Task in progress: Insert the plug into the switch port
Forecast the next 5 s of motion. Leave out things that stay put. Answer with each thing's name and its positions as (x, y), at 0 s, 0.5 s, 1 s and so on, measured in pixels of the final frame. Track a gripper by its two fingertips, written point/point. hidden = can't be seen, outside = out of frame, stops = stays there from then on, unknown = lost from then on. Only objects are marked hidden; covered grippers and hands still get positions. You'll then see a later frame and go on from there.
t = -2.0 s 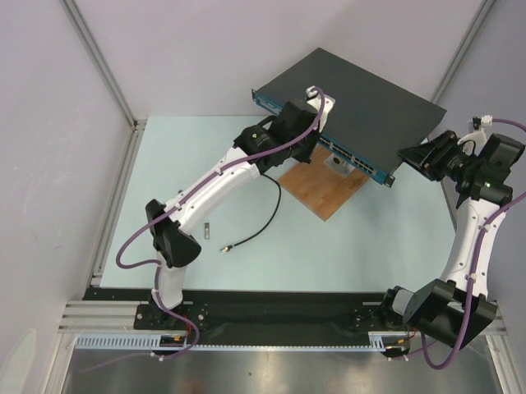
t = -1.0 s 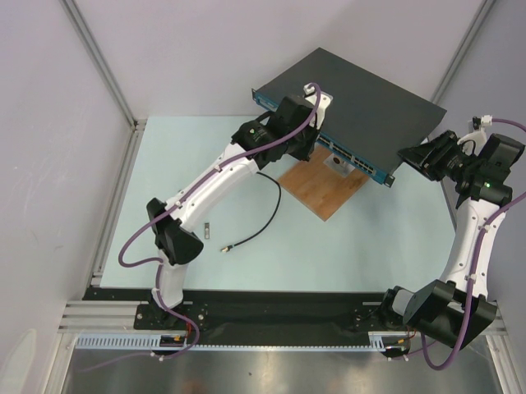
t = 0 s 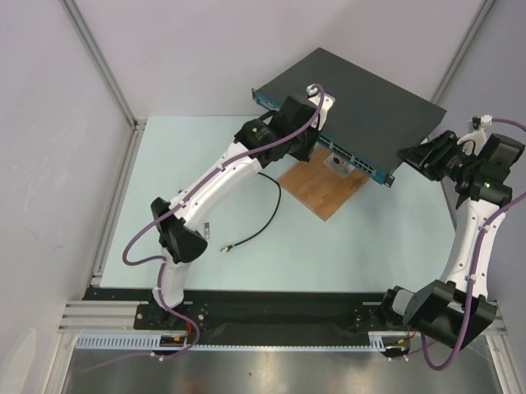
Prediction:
robot's left gripper: (307, 148)/(310, 149) (308, 147)/(311, 148) (313, 142)/(316, 143) (315, 142)/(318, 144) (314, 139)/(319, 142) (297, 136)/(313, 145) (278, 141)/(287, 147) (287, 159)/(287, 159) (302, 146)/(302, 146) (311, 143)/(311, 143) (316, 141)/(316, 141)
robot's right gripper: (399, 152)/(404, 158) (399, 152)/(404, 158) (399, 152)/(404, 157) (399, 152)/(404, 157) (399, 152)/(404, 157) (401, 153)/(405, 158) (403, 156)/(410, 170) (398, 152)/(400, 165) (396, 151)/(396, 161) stops

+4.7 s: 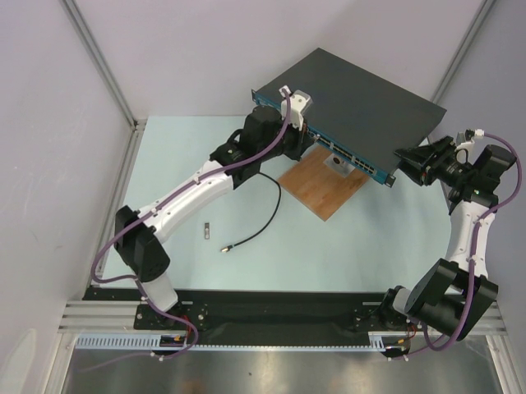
small silver transceiver plug: hidden hidden hidden hidden hidden hidden (186, 195) (186, 195) (186, 195) (189, 195) (186, 182)
robot's left gripper: (313, 141)/(313, 141) (317, 140)/(317, 140) (318, 139)/(318, 139) (318, 138)/(318, 138) (297, 156)/(304, 164) (217, 179)/(223, 199) (173, 179)/(175, 195) (180, 180)/(178, 193) (181, 187)/(179, 198) (187, 194)/(186, 197) (186, 191)/(186, 193)
robot's right gripper: (396, 152)/(396, 161) (396, 152)/(396, 162) (396, 152)/(396, 162) (395, 152)/(395, 162) (397, 152)/(397, 162) (402, 148)/(407, 163) (413, 145)/(421, 160) (414, 144)/(425, 156) (418, 138)/(429, 151) (421, 138)/(433, 152) (428, 130)/(440, 144)

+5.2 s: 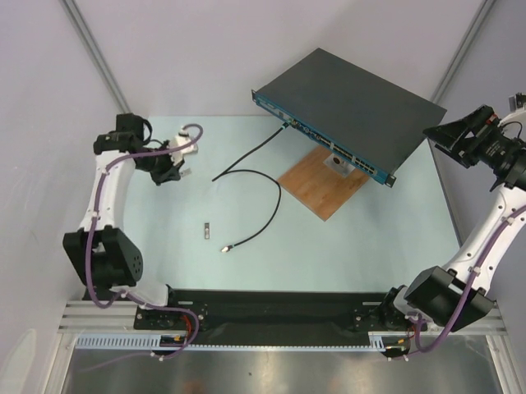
small silver transceiver plug: (183, 173) (266, 149) hidden hidden hidden (326, 171) (316, 168) (314, 172) (313, 173) hidden hidden
robot's left gripper: (180, 177)/(180, 178) (260, 152)/(261, 154) (311, 169)/(312, 171) (321, 175)/(322, 177) (321, 175)/(324, 180) (241, 123)/(268, 144) (258, 162)/(275, 189) (303, 174)/(309, 188) (308, 176)/(311, 183) (313, 175)/(314, 178) (296, 157)/(297, 159)
robot's right gripper: (426, 130)/(437, 143) (376, 149)/(388, 152) (341, 167)/(351, 168) (329, 169)/(337, 170) (330, 169)/(330, 169) (335, 163)/(335, 163) (324, 160)/(324, 160) (320, 167)/(320, 167) (318, 170)/(318, 170) (338, 147)/(341, 154) (422, 131)/(430, 147)

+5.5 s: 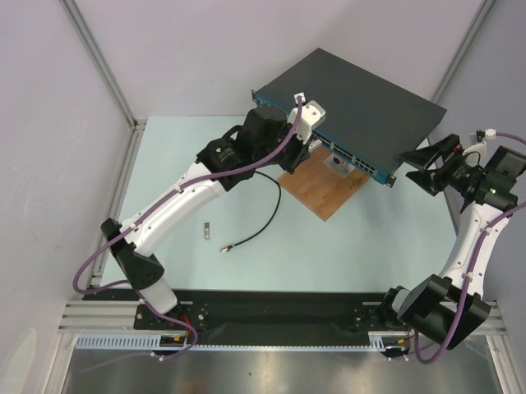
robot's right gripper: (402, 155)/(408, 173) (395, 152)/(398, 168) (393, 152)/(394, 163) stops

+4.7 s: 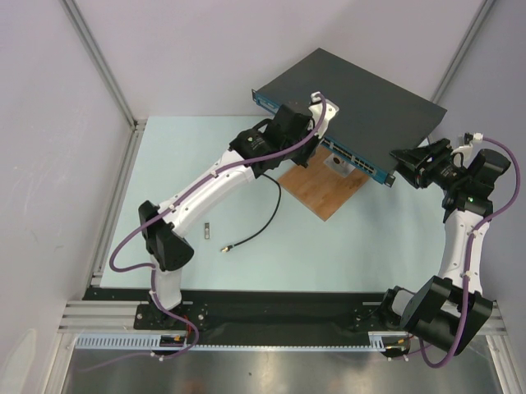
robot's left gripper: (310, 150)/(312, 152) (312, 146)/(314, 147) (315, 145)/(317, 146) (318, 141)/(322, 144) (298, 138)/(310, 148) (305, 146)/(305, 146) (314, 144)/(314, 144) (318, 142)/(318, 142) (318, 140)/(318, 140) (320, 140)/(320, 140) (282, 153)/(297, 169)

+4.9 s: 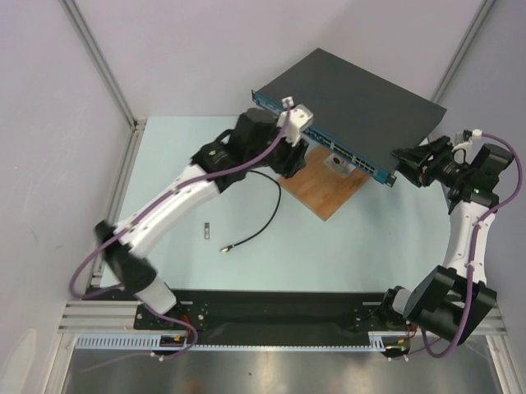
small silver transceiver plug: (207, 231) (207, 231) hidden hidden hidden hidden hidden hidden (312, 167) (323, 159) hidden
robot's left gripper: (292, 152)/(304, 163) (225, 186)/(235, 215) (212, 221)/(200, 246) (227, 214)/(209, 232) (218, 216)/(203, 233) (212, 224)/(210, 227) (230, 212)/(230, 212) (280, 198)/(280, 198) (303, 175)/(303, 175) (318, 164)/(318, 164) (323, 167)/(323, 167)
robot's right gripper: (395, 152)/(395, 163) (407, 146)/(411, 163) (414, 153)/(419, 169) (419, 157)/(423, 174) (419, 159)/(422, 176) (418, 159)/(422, 177) (424, 149)/(429, 165) (408, 136)/(415, 144) (352, 152)/(359, 154) (327, 157)/(335, 159) (325, 158)/(331, 158)

